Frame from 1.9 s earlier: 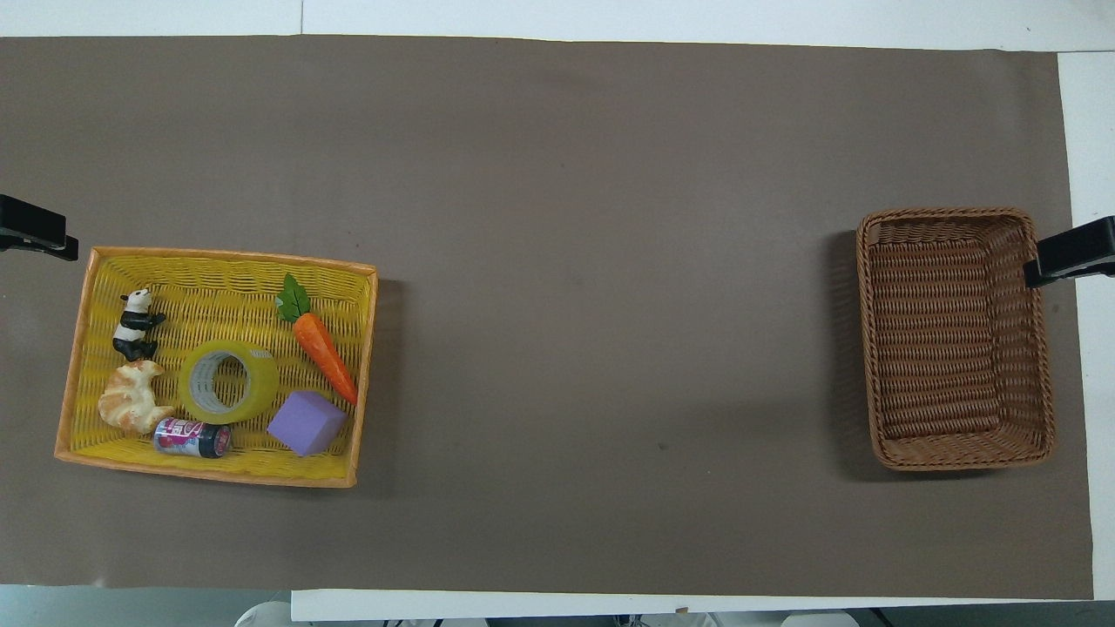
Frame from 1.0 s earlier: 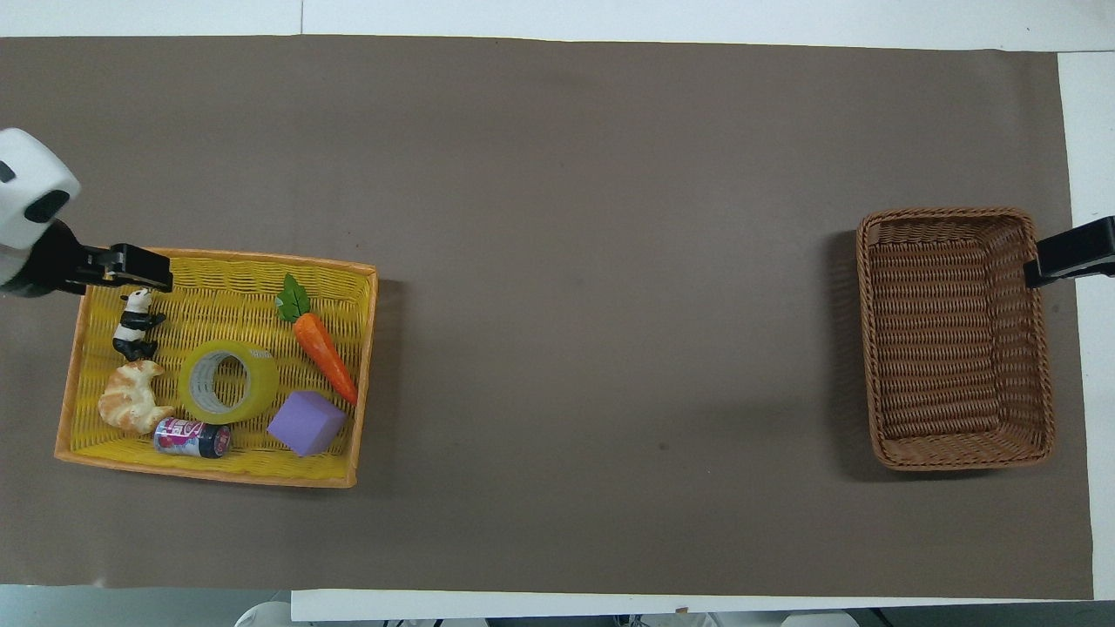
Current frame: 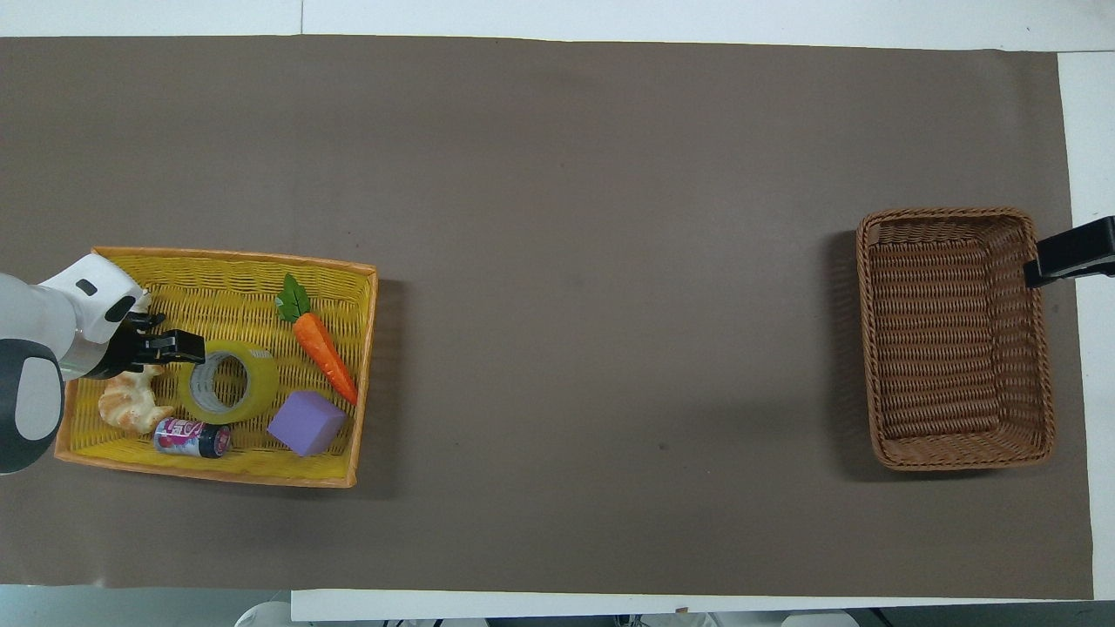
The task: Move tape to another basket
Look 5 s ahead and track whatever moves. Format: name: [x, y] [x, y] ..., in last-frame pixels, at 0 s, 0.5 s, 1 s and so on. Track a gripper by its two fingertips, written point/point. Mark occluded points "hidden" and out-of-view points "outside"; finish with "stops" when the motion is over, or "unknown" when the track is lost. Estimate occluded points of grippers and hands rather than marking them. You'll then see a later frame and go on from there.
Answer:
yellow tape roll: [228, 380] [228, 380] [228, 380] [228, 380] [233, 385] [200, 338] [349, 276] [457, 283] [487, 282] stops
robot's left gripper: [196, 355]/[137, 364] [205, 366]/[149, 374] [219, 382]/[168, 387] [224, 400]/[185, 404] [215, 396]/[200, 398] [179, 345]/[162, 347] [321, 282]/[305, 288] [453, 294]/[436, 299] stops
robot's right gripper: outside/[1032, 275] outside/[1032, 275] outside/[1032, 275] outside/[1032, 275] outside/[1032, 275] outside/[1032, 275] outside/[1032, 275] outside/[1032, 275] outside/[1032, 275] outside/[1032, 275] [1073, 270]/[983, 282]

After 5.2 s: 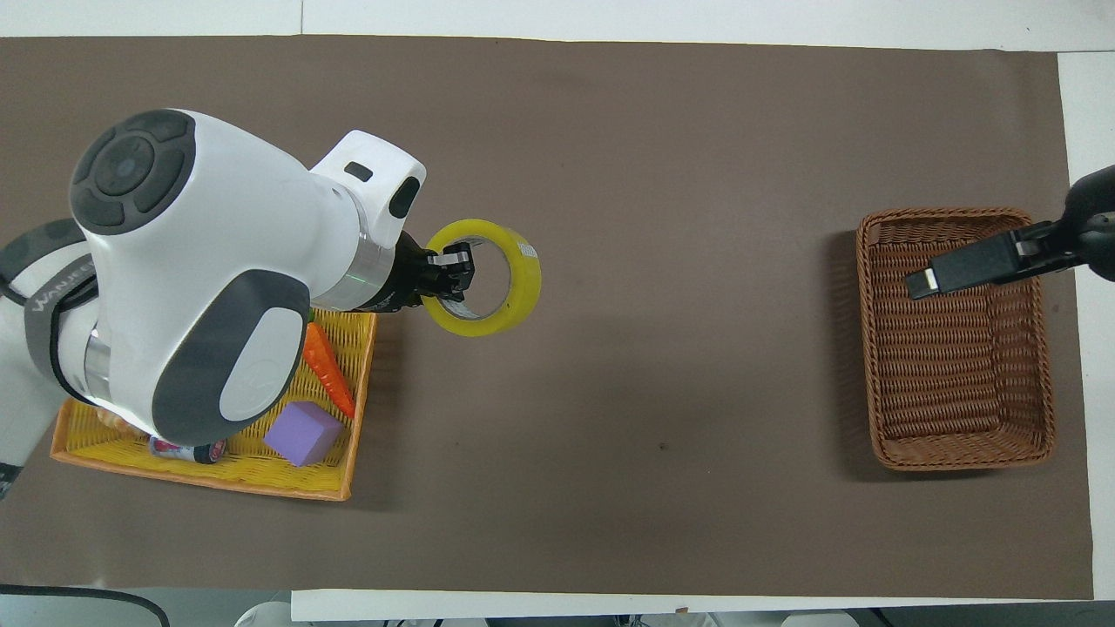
yellow tape roll: [479, 277] [472, 275] [468, 274] [467, 275] [467, 275] [466, 278] [465, 280] [463, 281] [488, 271] [624, 234] [854, 265]
robot's left gripper: [454, 291]/[436, 296] [450, 291]/[432, 297] [442, 288]/[424, 294] [441, 289]/[423, 295] [442, 290]/[424, 296] [442, 291]/[424, 297] [439, 294]/[421, 300] [439, 296]/[421, 302] [427, 278]/[354, 305] [238, 253]/[161, 291] [61, 266]/outside
robot's right gripper: [1000, 270]/[922, 286] [714, 267]/[665, 263] [563, 266]/[520, 251] [536, 270]/[491, 257] [532, 273]/[488, 260] [521, 281]/[482, 268] [512, 281]/[486, 273] [510, 283]/[488, 277] [515, 282]/[494, 275] [653, 236]/[642, 223] [923, 271]/[921, 260]

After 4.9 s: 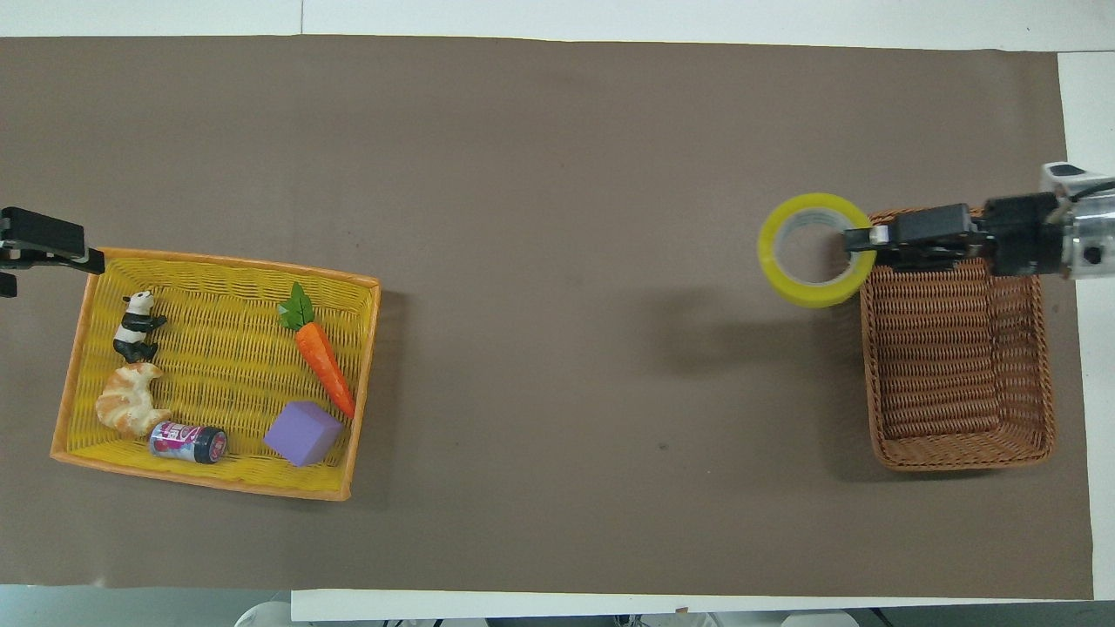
yellow tape roll: [817, 249] [950, 307] [947, 332] [942, 348] stops
robot's left gripper: [96, 263]/[15, 285] [46, 269]/outside [53, 268]/outside [67, 249]/outside [56, 232]/outside [94, 234]/outside [92, 246]/outside [100, 254]/[4, 253] stops
robot's right gripper: [845, 256]/[843, 243] [980, 311]/[981, 305] [973, 330]/[969, 326] [971, 345]/[963, 341] [961, 351]/[953, 348] [972, 347]/[958, 343] [1001, 313]/[976, 321] [1018, 246]/[960, 268] [1079, 266]/[993, 275] [1111, 247]/[1009, 250] outside/[1015, 260]

